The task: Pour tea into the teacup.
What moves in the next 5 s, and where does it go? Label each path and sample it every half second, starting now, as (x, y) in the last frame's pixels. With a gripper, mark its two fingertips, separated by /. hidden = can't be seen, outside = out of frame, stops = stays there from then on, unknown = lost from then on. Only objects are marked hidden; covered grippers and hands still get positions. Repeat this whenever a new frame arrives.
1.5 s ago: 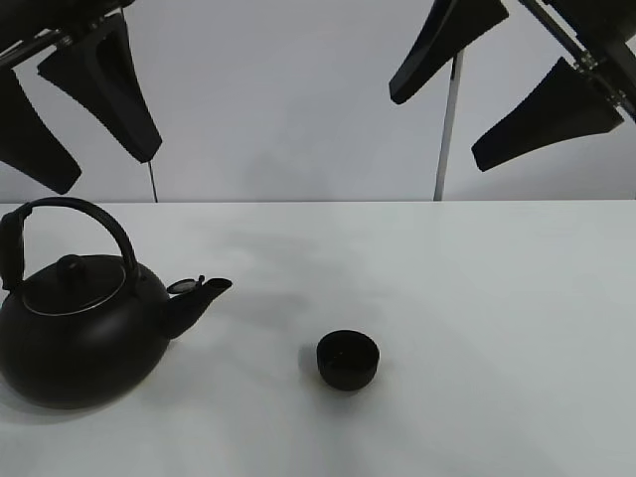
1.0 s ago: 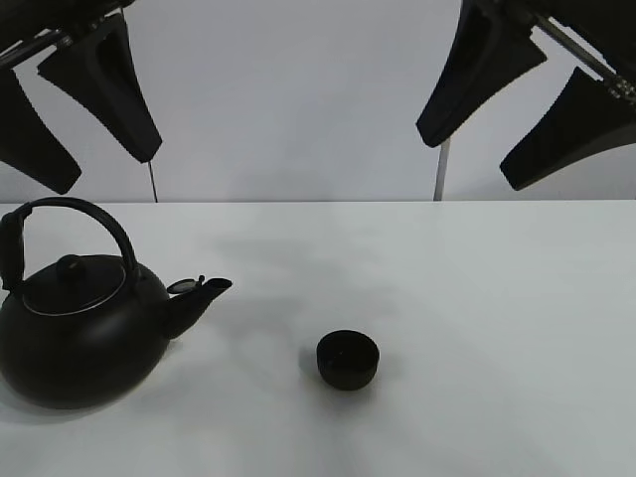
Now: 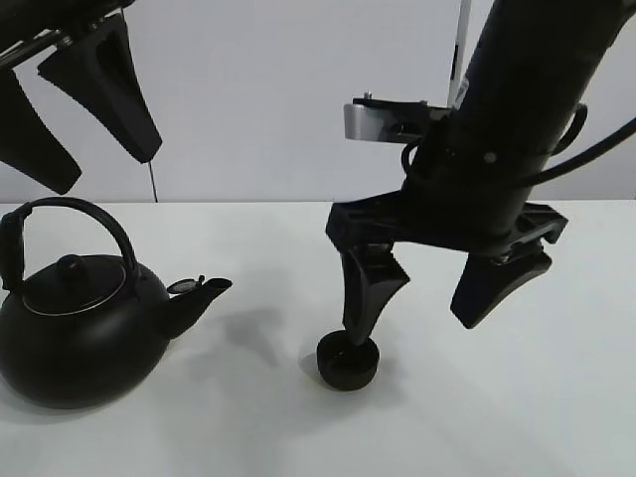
small black teacup: (348, 360) (348, 360) (348, 360) (348, 360) (348, 360) (349, 339) (328, 317) (323, 338) (325, 347) stops
right gripper: (356, 343)/(466, 327) (341, 360)/(448, 340) (326, 378)/(429, 352) (312, 395)/(411, 365) (316, 393)/(393, 372) (319, 370)/(381, 355) (297, 346)/(359, 335) (292, 366)/(354, 356) (288, 377)/(365, 365) (280, 340)/(361, 330) (344, 256)/(432, 256)

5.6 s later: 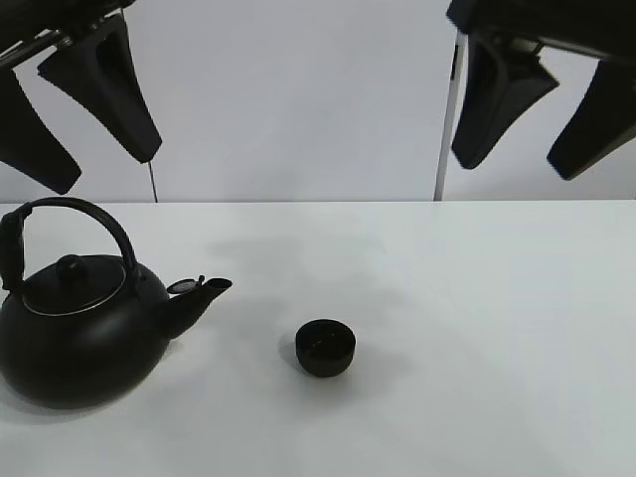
left gripper: (67, 191)/(148, 160) (67, 190)/(148, 160) (67, 190)/(149, 159) (76, 179)/(154, 149) (74, 146)/(149, 124) (50, 72)/(137, 60) (0, 75)/(45, 62) (0, 156)/(10, 130) (0, 227)/(10, 186) (3, 274)/(26, 223) (10, 301)/(38, 244)
right gripper: (465, 166)/(564, 178) (492, 148)/(591, 158) (491, 148)/(590, 159) (491, 148)/(589, 159) (491, 148)/(589, 159) (486, 141)/(583, 153) (488, 142)/(586, 152) (490, 141)/(587, 150) (490, 140)/(586, 148) stops

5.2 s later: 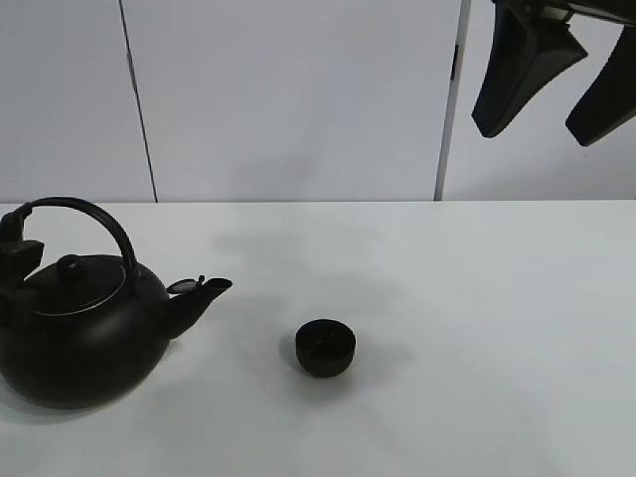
black teapot with arched handle: (91, 317) (91, 317) (91, 317) (91, 317) (91, 317) (85, 301) (105, 228) (138, 233) (166, 253) (175, 259) (174, 243)
left gripper: (12, 310)/(42, 250) (41, 275)/(45, 235) (34, 288)/(51, 238) (30, 297)/(47, 240) (28, 299)/(35, 239) (20, 279)/(29, 218) (55, 186)/(48, 143) (92, 182)/(85, 144) (123, 200)/(117, 164) (141, 214)/(132, 173) (151, 207)/(140, 157)
right gripper: (487, 136)/(582, 145) (484, 133)/(580, 142) (484, 133)/(580, 142) (483, 132)/(579, 142) (482, 131)/(578, 142) (480, 130)/(576, 142) (479, 130)/(575, 142) (475, 129)/(571, 143) (471, 128)/(568, 144) stops

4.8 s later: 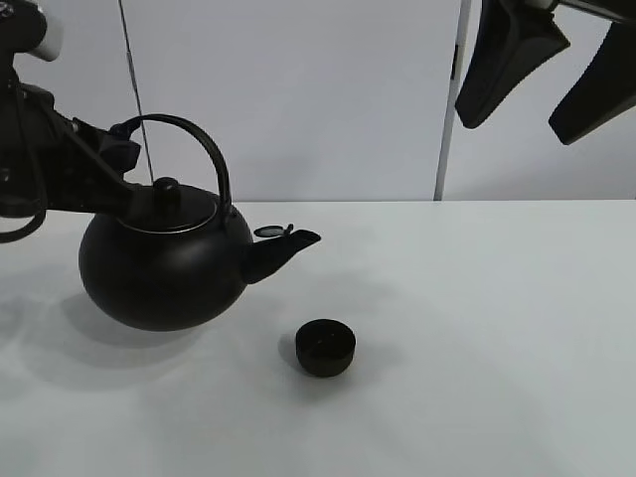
black teapot with arched handle: (174, 241) (174, 247) (174, 254) (174, 261) (179, 263) (180, 260) (181, 258) (179, 260) (178, 262) (186, 253) (197, 240)
left gripper: (149, 204)/(138, 155) (154, 215)/(142, 161) (160, 225)/(147, 166) (165, 236)/(151, 172) (170, 236)/(156, 173) (173, 236)/(163, 171) (176, 236)/(169, 170) (174, 242)/(169, 173) (173, 247)/(169, 175) (167, 227)/(157, 170) (158, 198)/(142, 161)

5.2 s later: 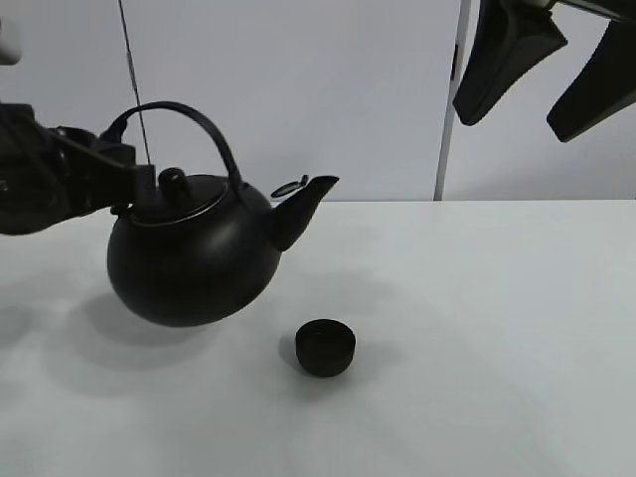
black teapot with arched handle: (202, 234) (153, 275) (107, 303) (78, 312) (67, 332) stops
left gripper: (154, 185)/(135, 157) (99, 231)/(88, 197) (52, 262)/(42, 226) (30, 271)/(10, 237) (20, 293)/(0, 254) (21, 295)/(0, 254) (13, 306)/(5, 256) (29, 297)/(3, 251) (22, 297)/(2, 253) (10, 299)/(1, 257) (27, 262)/(17, 220)

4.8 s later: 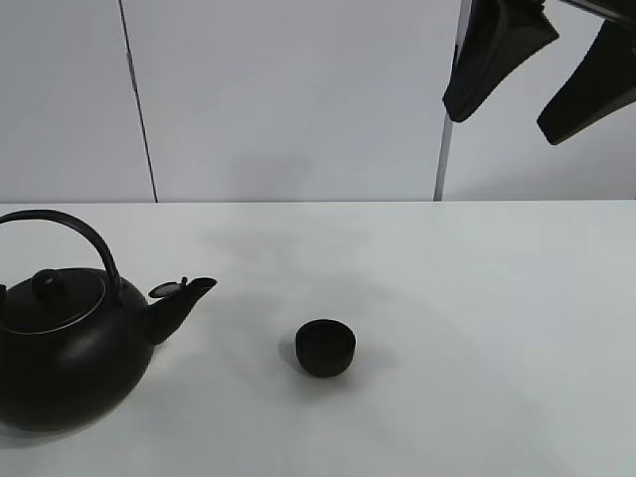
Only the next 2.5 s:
left gripper: (4, 300)/(0, 258) (53, 221)/(36, 179) (102, 141)/(71, 99) (127, 121)/(126, 82) (138, 141)/(193, 105) (144, 154)/(237, 120)

